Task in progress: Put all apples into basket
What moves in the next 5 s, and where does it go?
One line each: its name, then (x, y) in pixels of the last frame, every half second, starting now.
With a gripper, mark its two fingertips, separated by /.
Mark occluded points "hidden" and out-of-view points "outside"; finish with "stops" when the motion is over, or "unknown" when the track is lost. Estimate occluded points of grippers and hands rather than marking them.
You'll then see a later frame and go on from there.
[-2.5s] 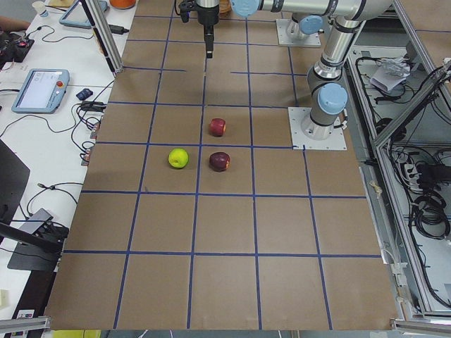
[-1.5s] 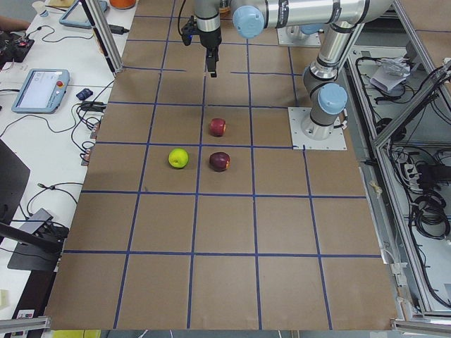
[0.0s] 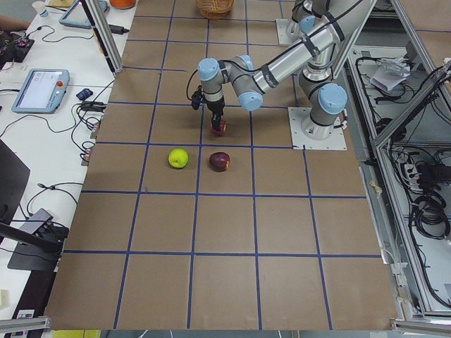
red apple: (217, 127) (218, 129) (215, 123) (210, 103) (205, 82) (201, 65) stops
robot's left gripper: (219, 132)/(221, 117) (218, 136)/(219, 124) (213, 117)/(212, 104) (215, 80)/(213, 68) (210, 72)/(208, 60) (203, 74)/(202, 60) (194, 94)/(194, 80) (202, 142)/(204, 126) (220, 167)/(221, 150) (223, 170)/(224, 152) (220, 164)/(221, 149)

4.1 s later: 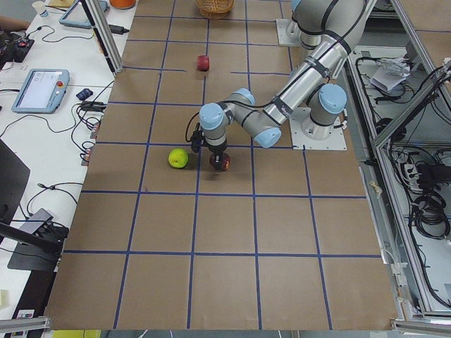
dark red apple: (219, 161) (217, 157) (215, 153) (209, 132) (203, 108) (196, 85) stops
robot's left gripper: (221, 168)/(222, 150) (223, 170)/(224, 152) (218, 159)/(219, 144) (208, 123)/(208, 109) (200, 97)/(200, 83) (201, 91)/(200, 78) stops
robot's right gripper: outside outside outside outside outside outside outside (211, 1)/outside (201, 37)/(203, 29) (202, 58)/(203, 48) (205, 67)/(205, 58)

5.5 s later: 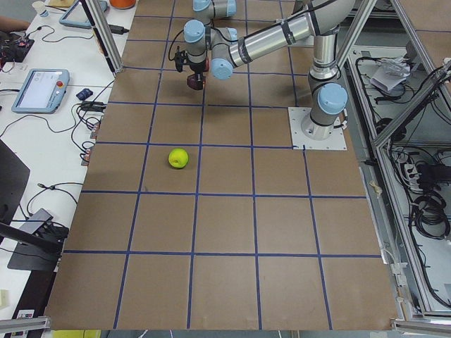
dark red apple: (196, 82) (197, 76) (202, 68) (204, 66) (204, 67) (204, 68) (204, 68) (204, 68) (204, 68) (204, 68) (203, 63)
robot's left gripper: (201, 89)/(200, 76) (202, 84)/(201, 71) (207, 73)/(205, 61) (209, 73)/(207, 61) (194, 68)/(191, 53) (184, 99)/(182, 82) (182, 149)/(183, 131) (182, 168)/(185, 151) (181, 168)/(185, 151) (180, 164)/(183, 147) (180, 164)/(183, 147)
robot's right gripper: (206, 68)/(206, 60) (203, 49)/(203, 42) (203, 9)/(204, 2) outside outside outside (206, 12)/(209, 3) (198, 44)/(204, 35) (198, 64)/(204, 55) (201, 70)/(204, 61) (203, 75)/(205, 65)

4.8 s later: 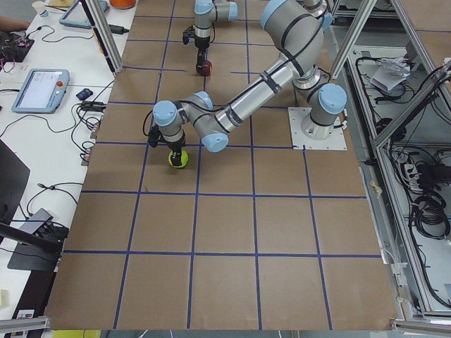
dark red apple: (204, 68) (203, 55) (202, 43) hidden hidden hidden hidden hidden hidden hidden hidden
green apple: (178, 158) (176, 140) (175, 122) (184, 102) (193, 82) (201, 66) stops
robot's left gripper: (180, 164)/(183, 147) (178, 159)/(181, 146) (174, 126)/(178, 113) (183, 88)/(183, 75) (198, 68)/(197, 57) (201, 69)/(200, 57) (193, 67)/(191, 53) (201, 63)/(201, 49) (212, 55)/(212, 41) stops
robot's right gripper: (202, 74)/(205, 64) (204, 74)/(206, 65) (201, 46)/(203, 37) (209, 14)/(209, 6) outside outside outside (206, 21)/(205, 13) (202, 51)/(204, 43) (200, 65)/(201, 56) (201, 71)/(201, 63)

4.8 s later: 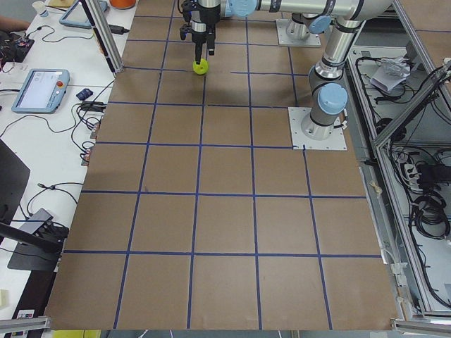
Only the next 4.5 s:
robot's right gripper: (200, 69)/(200, 60) (202, 75)/(203, 66) (203, 75)/(203, 67) (204, 70)/(204, 62) (198, 41)/(199, 33) (204, 9)/outside (213, 2)/outside (215, 3)/outside outside outside

